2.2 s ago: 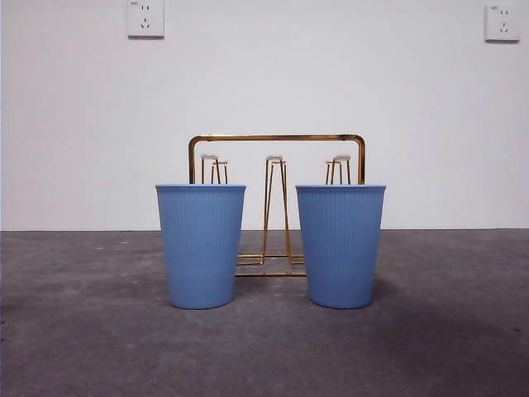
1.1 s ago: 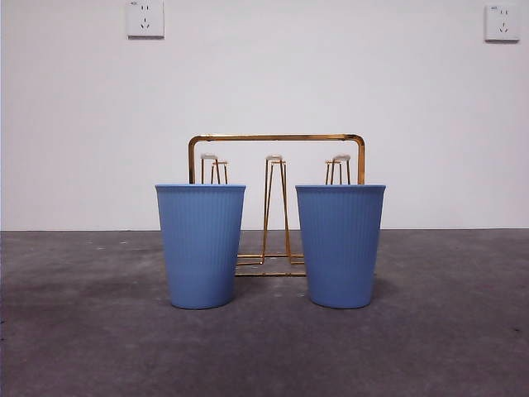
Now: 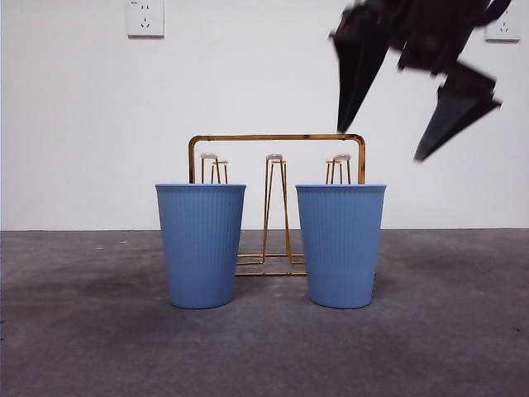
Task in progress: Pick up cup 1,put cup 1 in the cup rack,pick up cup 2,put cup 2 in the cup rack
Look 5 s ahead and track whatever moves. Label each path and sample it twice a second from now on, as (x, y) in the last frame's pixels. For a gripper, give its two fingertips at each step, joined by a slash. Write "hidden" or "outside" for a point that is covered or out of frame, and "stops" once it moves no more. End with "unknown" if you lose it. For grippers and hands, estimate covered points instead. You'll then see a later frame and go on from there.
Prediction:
blue ribbed cup: (341, 243) (342, 241) (347, 231) hidden hidden hidden hidden hidden hidden hidden hidden
right gripper: (341, 133)/(417, 160) (351, 208)/(395, 222) (381, 216)/(388, 218) outside outside outside outside outside outside outside outside

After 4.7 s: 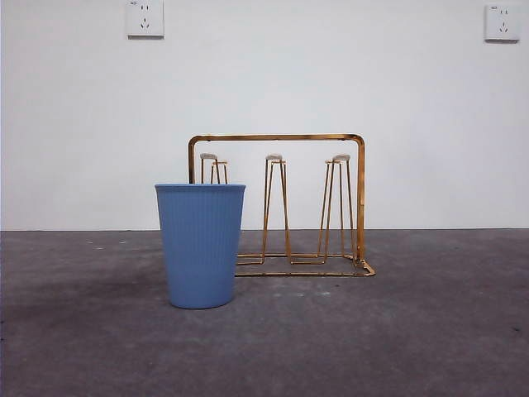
blue ribbed cup: hidden hidden (325, 2) (326, 54) (330, 123) (337, 163) (343, 179) (346, 188) (350, 199) stops
left gripper: outside outside outside outside (297, 129)/(348, 105) (304, 166)/(356, 149) (311, 180)/(362, 166) (317, 179)/(372, 165) (320, 174)/(379, 160) (317, 170)/(375, 156) outside

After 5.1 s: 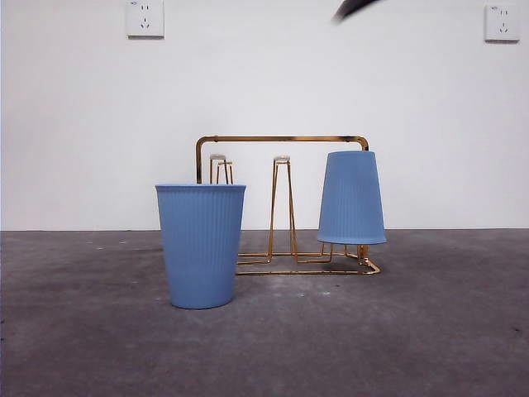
blue ribbed cup: (201, 243) (201, 243) (201, 240) (195, 173) hidden hidden hidden hidden hidden hidden hidden
right gripper: (302, 0)/(334, 21) (219, 175)/(260, 190) (221, 216)/(251, 230) (229, 168)/(235, 172) outside outside outside outside outside outside outside

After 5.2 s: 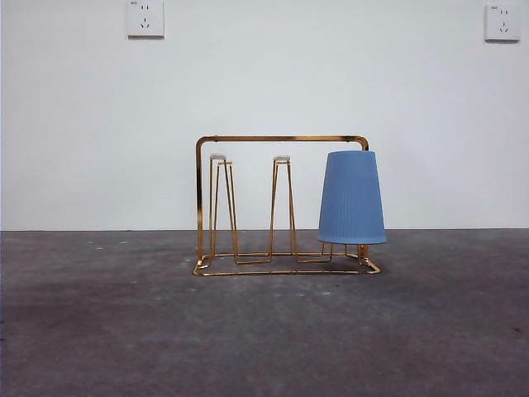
blue ribbed cup: hidden hidden hidden (187, 0) (198, 61) (199, 108) (209, 148) (215, 179) (217, 199) stops
left gripper: outside outside outside outside (169, 76)/(226, 54) (172, 122)/(226, 103) (181, 158)/(234, 143) (188, 187)/(240, 174) (190, 207)/(242, 195) (190, 203)/(248, 191) (185, 175)/(250, 161)

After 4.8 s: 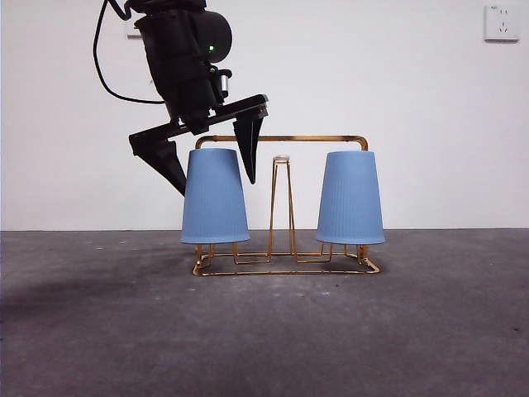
left gripper: (187, 198)/(253, 184) (183, 148)/(247, 132) outside outside outside outside outside outside outside outside outside

